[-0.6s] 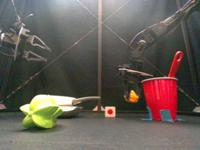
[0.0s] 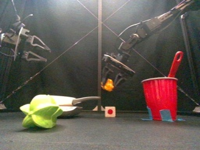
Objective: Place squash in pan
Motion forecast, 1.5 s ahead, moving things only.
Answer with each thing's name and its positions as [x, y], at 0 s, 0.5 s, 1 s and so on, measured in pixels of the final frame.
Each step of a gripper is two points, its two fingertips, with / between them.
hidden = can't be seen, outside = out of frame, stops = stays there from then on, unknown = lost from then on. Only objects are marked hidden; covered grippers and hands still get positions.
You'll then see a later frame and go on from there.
small yellow squash: [108, 85] [83, 84] [73, 91] [62, 97]
right gripper: [102, 84]/[114, 86] [77, 84]/[88, 88] [68, 85]/[81, 90] [60, 87]/[75, 92]

